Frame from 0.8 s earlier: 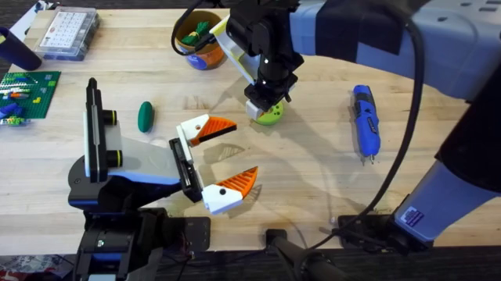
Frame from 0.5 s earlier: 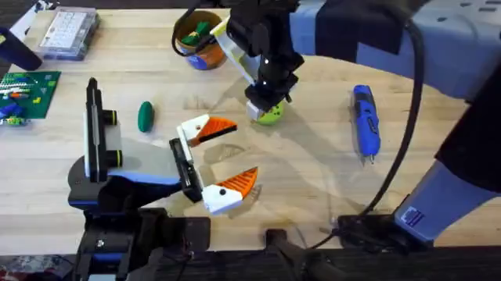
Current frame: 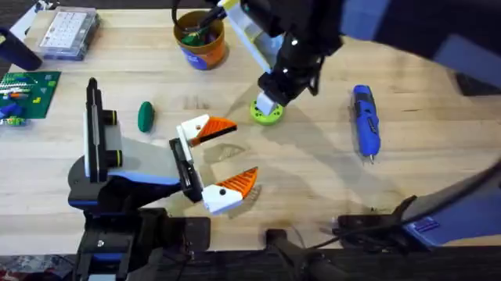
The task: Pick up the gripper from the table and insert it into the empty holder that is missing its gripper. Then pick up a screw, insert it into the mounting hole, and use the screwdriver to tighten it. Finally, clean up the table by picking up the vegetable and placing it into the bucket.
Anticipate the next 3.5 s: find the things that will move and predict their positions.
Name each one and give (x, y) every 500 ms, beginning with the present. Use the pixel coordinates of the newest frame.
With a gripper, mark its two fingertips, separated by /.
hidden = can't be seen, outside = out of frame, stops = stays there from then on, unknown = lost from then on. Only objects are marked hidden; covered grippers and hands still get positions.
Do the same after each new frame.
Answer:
robot's right gripper: (274, 108)/(285, 97) (275, 110)/(288, 100) (258, 108)/(269, 100) (253, 111)/(264, 103) (252, 112)/(262, 104) (251, 114)/(262, 106) (256, 109)/(256, 109) (261, 111)/(261, 111)

